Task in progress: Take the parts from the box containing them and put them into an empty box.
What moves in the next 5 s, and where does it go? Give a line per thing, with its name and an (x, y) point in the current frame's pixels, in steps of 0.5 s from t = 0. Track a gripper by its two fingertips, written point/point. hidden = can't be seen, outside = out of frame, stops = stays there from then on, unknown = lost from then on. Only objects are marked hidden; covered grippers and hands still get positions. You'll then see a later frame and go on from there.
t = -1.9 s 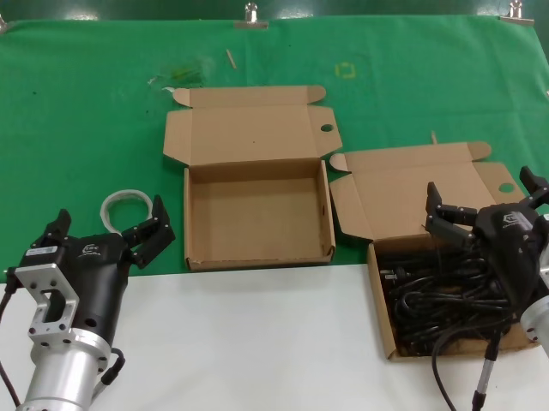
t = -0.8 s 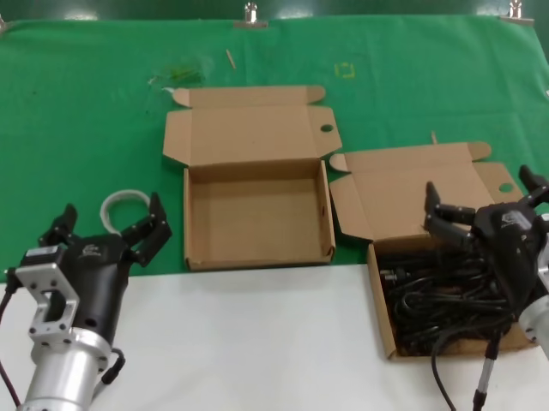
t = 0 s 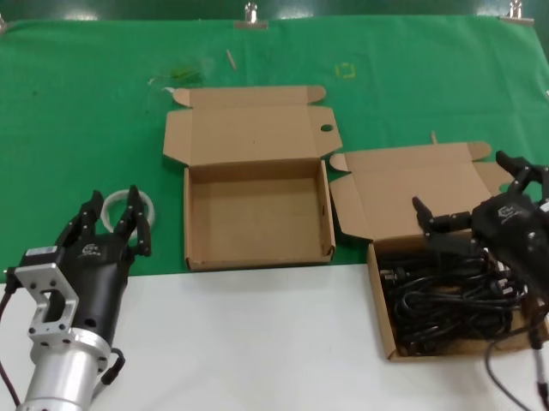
bundled black power cord: (462, 299) (462, 299) (462, 299) (462, 299) (462, 299) (462, 299) (460, 299) (453, 293) (441, 276) (426, 254) (411, 232)
robot's left gripper: (94, 195)/(134, 190) (108, 191)/(121, 189) stops
robot's right gripper: (417, 201)/(497, 156) (429, 235)/(479, 162) (449, 291)/(450, 203) (484, 334)/(454, 250) (503, 335)/(470, 255) (484, 325)/(454, 248) (478, 321)/(452, 253) (466, 310)/(450, 266) (460, 296)/(453, 276) (461, 289)/(457, 277) (429, 246)/(426, 234)

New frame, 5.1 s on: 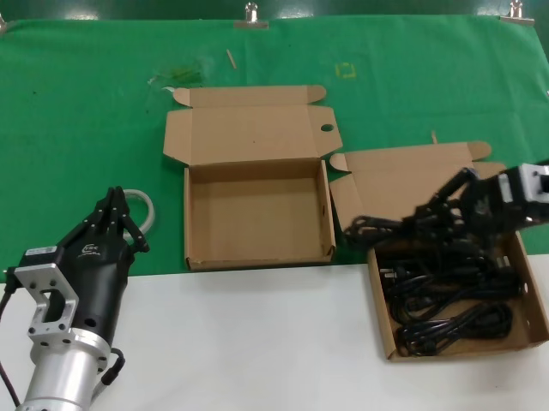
bundled black power cord: (407, 228) (337, 215) (266, 203) (256, 203) (259, 206) (258, 213) stops
robot's left gripper: (111, 190)/(118, 189) (111, 190)/(118, 189) (111, 190)/(118, 189) (111, 190)/(118, 189) (111, 190)/(118, 189) (111, 190)/(118, 189) (111, 190)/(118, 189) (107, 191)/(122, 189) (93, 196)/(134, 190) (77, 203)/(147, 193) (68, 209)/(155, 196)
robot's right gripper: (414, 236)/(411, 224) (330, 215)/(328, 203) (273, 208)/(271, 197) (260, 209)/(259, 198) (262, 213)/(261, 202) (264, 213)/(261, 194) (263, 214)/(259, 175) (268, 221)/(274, 158) (283, 216)/(312, 149) (312, 207)/(363, 151) (356, 199)/(425, 160)

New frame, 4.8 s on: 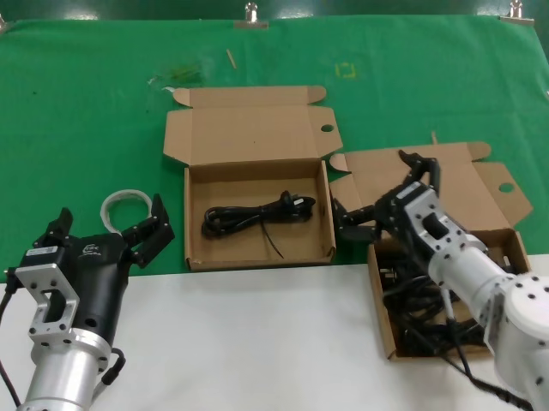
robot's right gripper: (336, 202)/(399, 156) (388, 194)/(467, 167) (429, 188)/(518, 174) stops

